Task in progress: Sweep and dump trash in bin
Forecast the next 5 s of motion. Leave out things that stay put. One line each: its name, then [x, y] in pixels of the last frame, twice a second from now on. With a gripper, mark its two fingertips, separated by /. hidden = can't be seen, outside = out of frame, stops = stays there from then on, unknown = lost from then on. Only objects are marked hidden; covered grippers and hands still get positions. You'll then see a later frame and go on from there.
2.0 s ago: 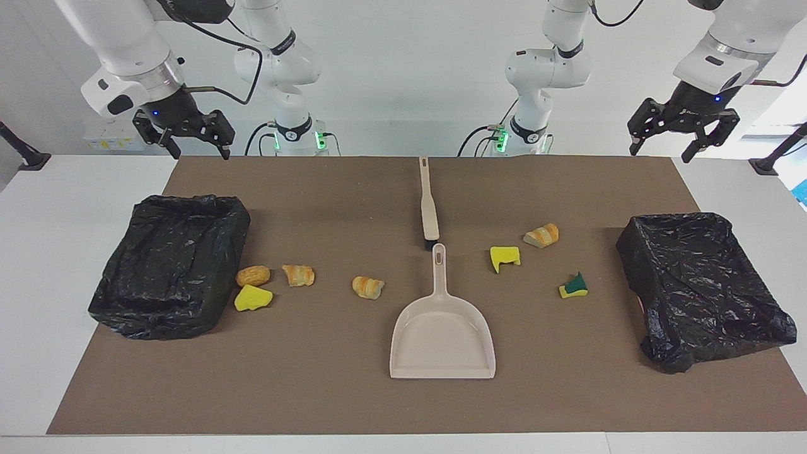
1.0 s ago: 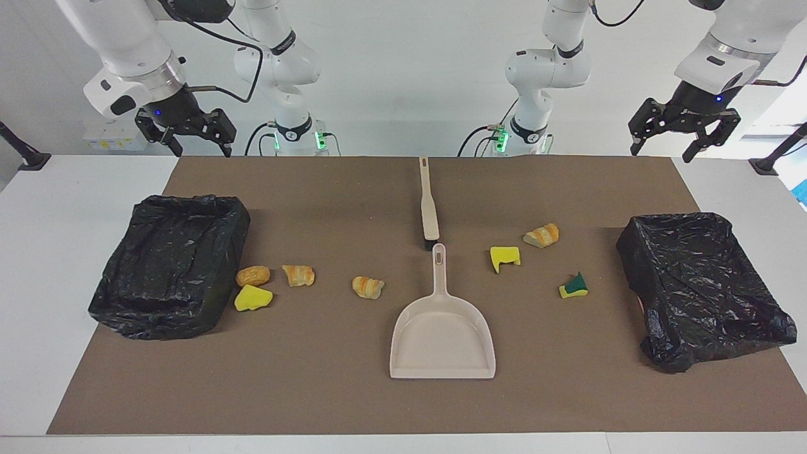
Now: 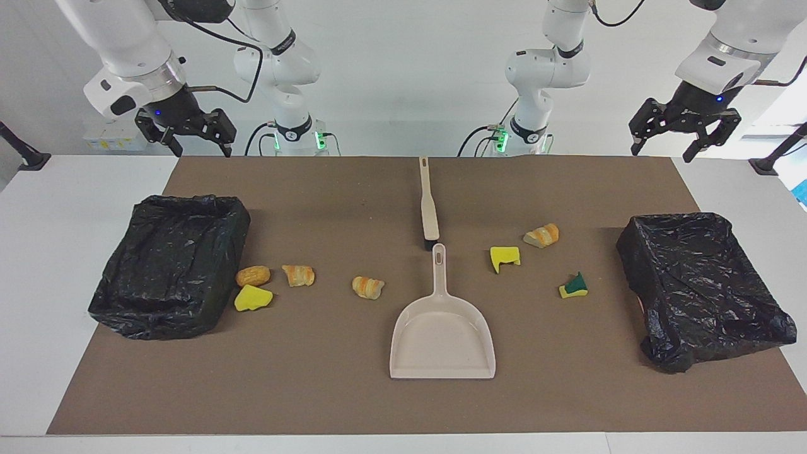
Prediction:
robot's left gripper: [637, 152]/[686, 158] [637, 152]/[686, 158] [642, 152]/[690, 158] [641, 152]/[690, 158] [635, 153]/[683, 158] [606, 149]/[653, 157] [534, 153]/[578, 160] [471, 162]/[509, 167] [436, 167]/[469, 171] [410, 179]/[441, 182] [413, 180]/[440, 183]
robot's right gripper: [181, 153]/[227, 154] [181, 153]/[227, 154] [181, 153]/[227, 154] [181, 153]/[227, 154] [176, 150]/[222, 152] [188, 152]/[235, 152] [238, 160]/[284, 160] [299, 196]/[341, 195] [354, 226]/[394, 223] [397, 259]/[433, 258] [418, 263]/[453, 262]

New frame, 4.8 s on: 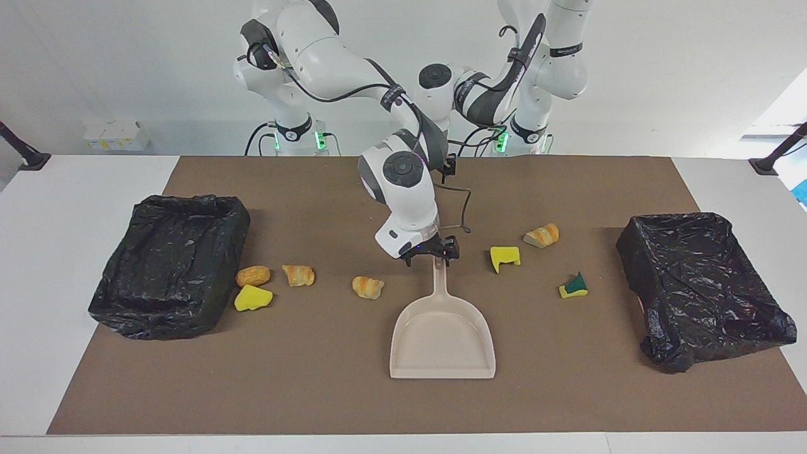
beige dustpan: [441, 330] [442, 330] [439, 331] [422, 328] [400, 304] [408, 273] [427, 251] [422, 237] stops
beige hand brush: hidden hidden hidden [442, 206] [484, 205] [543, 209] [581, 217] [571, 230] [546, 240] [534, 246] [547, 254]
small croissant: [542, 236] [542, 236] [542, 236] [542, 236] [542, 236] [542, 236] [542, 236] [542, 236] [521, 239] [511, 239] [509, 238]
green and yellow sponge piece: [574, 286] [574, 286] [574, 286] [574, 286] [574, 286] [574, 286] [574, 286] [574, 286] [562, 298] [555, 299] [554, 299]
robot's left gripper: [412, 179]/[441, 182] [415, 181]/[438, 184] [422, 183]/[431, 184] [436, 179]/[444, 179] [471, 172]/[480, 171] [524, 182]/[533, 179] [564, 195]/[572, 191] [555, 205]/[564, 202] [530, 217]/[539, 215] [528, 217]/[537, 219] [539, 214]/[548, 217]
robot's right gripper: [410, 264]/[445, 264] [422, 265]/[449, 264] [426, 268]/[439, 267] [400, 265]/[412, 262] [346, 244]/[357, 237] [346, 232]/[355, 223] [365, 221]/[371, 211] [359, 219]/[362, 209] [360, 222]/[362, 212] stops

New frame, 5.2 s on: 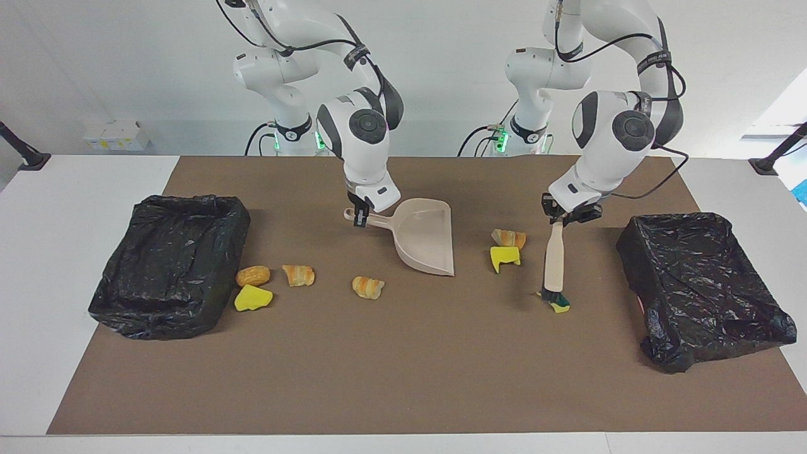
beige hand brush: [555, 259] [599, 282] [580, 280] [534, 260] [509, 249] [516, 239] [513, 234] [496, 232] [468, 223] [451, 218] [457, 214]
yellow notched sponge piece: [506, 257] [506, 257] [506, 257] [492, 246] [479, 238] [475, 236] [469, 235] [459, 235] [434, 227] [413, 222] [406, 220]
small croissant: [509, 238] [509, 238] [509, 238] [509, 238] [498, 232] [496, 230] [489, 229] [475, 226] [452, 218] [437, 212] [431, 210]
green and yellow sponge piece: [554, 299] [554, 299] [551, 298] [506, 272] [488, 261] [485, 260] [481, 259] [476, 258] [451, 252] [430, 248] [423, 245]
robot's left gripper: [553, 222]/[563, 224] [598, 247]/[609, 249] [584, 246]/[594, 249] [540, 225]/[548, 229] [510, 217]/[519, 219] [510, 207]/[519, 207] [514, 201]/[523, 199] [502, 208]/[511, 207] [464, 196]/[472, 197] [445, 189]/[454, 191] [451, 185]/[460, 186]

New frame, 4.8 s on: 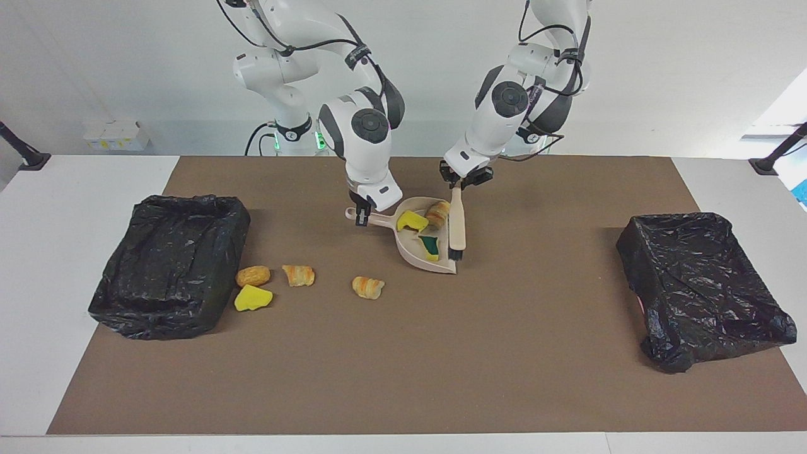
beige dustpan: [422, 231] [403, 224] [380, 217] [325, 208] [267, 200] [203, 201] [147, 226] [131, 231] [119, 230] [112, 223] [107, 218]
beige hand brush: [456, 217] [458, 209] [459, 200] [441, 186] [428, 176] stops
yellow notched sponge piece: [412, 222] [393, 215] [369, 207] [314, 199] [257, 192] [195, 191] [144, 212] [146, 219] [161, 226] [170, 227] [169, 228]
small croissant: [438, 213] [418, 205] [396, 196] [344, 186] [289, 177] [232, 178] [189, 207] [196, 227] [200, 235] stops
green and yellow sponge piece: [429, 247] [410, 240] [389, 232] [336, 223] [279, 215] [216, 215] [162, 241] [149, 248] [143, 249] [139, 243] [138, 239]
robot's left gripper: [451, 187]/[460, 188] [449, 181]/[458, 181] [445, 174]/[454, 173] [425, 161]/[433, 160] [421, 153]/[429, 153] [420, 152]/[428, 152] [420, 154]/[430, 154] [425, 165]/[445, 166] [471, 178]/[506, 182] [546, 177]/[588, 182] [600, 161]/[647, 166]
robot's right gripper: [362, 225]/[363, 216] [352, 222]/[353, 211] [315, 219]/[315, 208] [267, 213]/[268, 201] [189, 210]/[190, 199] [115, 201]/[118, 189] [53, 204]/[60, 192] [34, 198]/[44, 187] [30, 195]/[38, 182] [26, 188]/[33, 175] [16, 178]/[23, 165]

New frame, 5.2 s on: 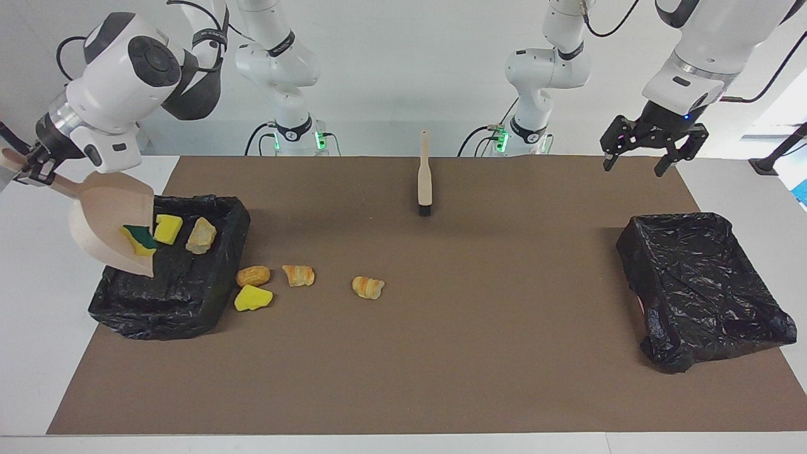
beige dustpan: [106, 217] [112, 223] [118, 218] [136, 218] [176, 223] [202, 231] [254, 238] [315, 240] [388, 254] [432, 291] [436, 296]
green and yellow sponge piece: [139, 238] [144, 246] [168, 250] [168, 250] hidden [168, 250] stops
robot's left gripper: [609, 168]/[657, 172] [615, 166]/[664, 170] [629, 166]/[677, 169] stops
robot's right gripper: [19, 180]/[25, 166] [29, 180]/[38, 168] [29, 177]/[38, 165] [49, 177]/[58, 165] [89, 188]/[98, 177] [127, 186]/[139, 177] [204, 175]/[218, 169] [286, 172]/[300, 169] [373, 190]/[386, 189] [421, 229]/[433, 228] [424, 235]/[448, 235]

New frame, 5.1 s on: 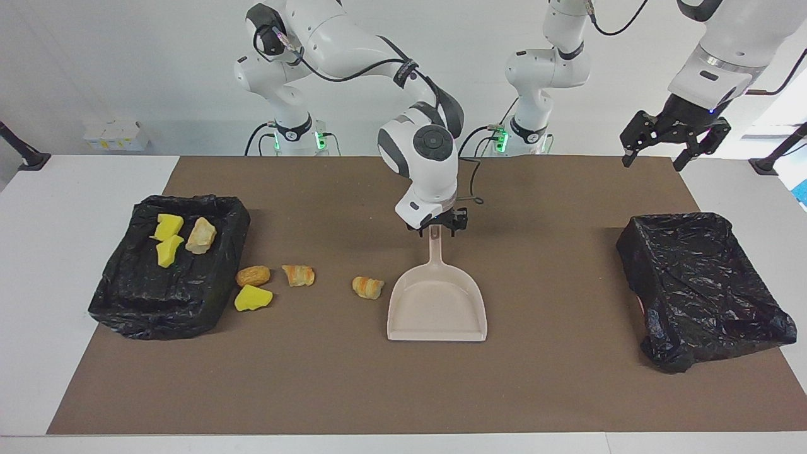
beige hand brush: hidden hidden [425, 178] [425, 178] [425, 178] [414, 177] [395, 176] [340, 190] [273, 210] [256, 226] [248, 240]
robot's left gripper: [628, 164]/[676, 167] [628, 164]/[676, 167] [628, 164]/[676, 167] [628, 164]/[676, 167] [623, 163]/[671, 167] [544, 187]/[590, 193] [466, 223]/[505, 228] [434, 248]/[470, 252] [424, 242]/[458, 247] [420, 239]/[452, 242] [421, 236]/[447, 238]
robot's right gripper: [423, 235]/[450, 235] [415, 211]/[448, 211] [417, 173]/[448, 178] [412, 156]/[440, 160] [413, 150]/[436, 152] [419, 153]/[429, 154] [404, 147]/[412, 149] [348, 155]/[356, 158] [274, 175]/[284, 177] [251, 191]/[260, 193] [247, 206]/[257, 208]

